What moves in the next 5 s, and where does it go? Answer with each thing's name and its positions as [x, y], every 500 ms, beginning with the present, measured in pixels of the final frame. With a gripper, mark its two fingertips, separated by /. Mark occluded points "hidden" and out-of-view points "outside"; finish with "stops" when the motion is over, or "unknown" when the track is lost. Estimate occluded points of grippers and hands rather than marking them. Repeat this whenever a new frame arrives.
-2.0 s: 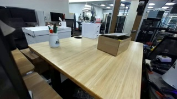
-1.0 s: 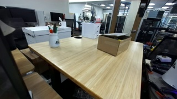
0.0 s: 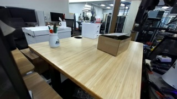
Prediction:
brown cardboard box: [114, 44] [114, 44] [114, 44] [114, 44] [114, 44] [113, 44] [113, 42] [112, 41] [112, 41] [112, 40] [112, 39]
gripper: [138, 32]/[135, 31] [135, 32]/[134, 32] [130, 33]/[129, 33] [127, 36]/[127, 36] [125, 38]/[125, 38] [122, 39]/[122, 38] [118, 34]/[117, 34] [116, 31]/[116, 31] [115, 30]/[114, 30] [114, 29]/[113, 28] [112, 26]/[111, 26]

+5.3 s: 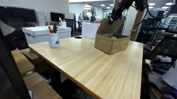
brown cardboard box: [111, 38] [111, 37] [110, 37] [110, 36] [110, 36] [109, 36] [109, 37] [108, 38] [109, 40] [109, 42] [109, 43]
gripper: [110, 25]/[109, 25] [107, 24]/[107, 24] [105, 22]/[105, 22] [104, 20]/[104, 20] [103, 21]/[103, 21] [101, 23]/[101, 23] [99, 24]/[98, 24] [98, 28]/[98, 28] [98, 31]/[98, 31] [98, 34]/[98, 34] [98, 34]/[98, 34]

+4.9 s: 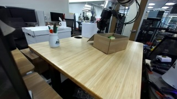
brown cardboard box: [109, 43] [111, 44] [113, 44] [115, 45] [115, 45] [115, 45] [115, 45] [114, 45] [112, 45] [109, 42] [106, 40]
green toy car: [111, 38] [113, 39] [114, 39] [116, 39] [116, 39] [116, 39] [116, 39] [115, 39] [113, 39] hidden hidden
gripper: [98, 34]/[98, 34] [100, 35]/[100, 35] [102, 36]/[102, 36] [104, 35]/[103, 35] [107, 33]/[104, 33] [109, 35]/[106, 35] [108, 39]/[107, 40] [108, 40]/[108, 41] [108, 40]/[107, 40] [105, 38]/[105, 38] [101, 33]/[100, 32]

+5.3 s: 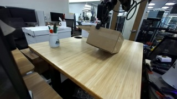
brown cardboard box: [104, 39] [102, 37] [101, 35] [99, 34] [97, 32] [96, 31] [94, 31] [94, 31] [92, 31] [90, 30] [90, 32]
gripper: [98, 30]/[98, 29] [95, 26]/[95, 25] [94, 21]/[93, 20] [92, 15]/[91, 14] [91, 14]/[90, 12] [90, 12]/[90, 10] [89, 11]/[89, 8] [89, 10]/[89, 8] [89, 10]/[89, 8] [89, 8]/[88, 5] [89, 8]/[89, 6]

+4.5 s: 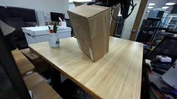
brown cardboard box: [90, 30] [90, 32] [90, 31] [90, 29] [91, 31] [93, 32] [93, 31] [94, 32] [97, 36] [97, 37] [94, 33]
dark green and white brick: hidden hidden hidden hidden hidden hidden hidden [113, 50] [116, 50] [118, 50] [118, 50]
gripper: [89, 8]/[88, 5] [89, 8]/[89, 6] [90, 6]/[90, 4] [91, 4]/[91, 2] [93, 7]/[93, 4] [95, 9]/[95, 7] [95, 7]/[95, 5] [96, 8]/[96, 6] [99, 16]/[100, 14] [99, 14]/[99, 12] [97, 11]/[97, 10]

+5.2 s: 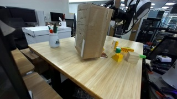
brown cardboard box: [92, 31] [92, 27] [92, 24] [93, 23] [93, 22] [93, 21] [93, 18] [93, 20] [92, 21] [92, 22] [91, 28]
dark blue toy piece: hidden hidden [96, 50] [96, 50] [96, 50] [95, 50] [95, 50] [95, 49] [95, 48] [94, 46] hidden
blue cube: hidden hidden hidden [98, 38] [107, 49] [118, 61] stops
green toy car: hidden hidden hidden hidden hidden hidden hidden [90, 58] [91, 57] [91, 56] [88, 65]
yellow, brown and white brick stack: hidden hidden hidden hidden hidden hidden hidden [101, 65] [101, 67] [101, 71] [104, 73]
gripper: [96, 11]/[97, 9] [97, 8]/[98, 6] [99, 5]/[99, 3] [100, 3]/[101, 2] [101, 3]/[102, 1] [101, 3]/[102, 1] outside outside [100, 4]/[101, 2] [100, 1]/outside [98, 7]/[98, 6]

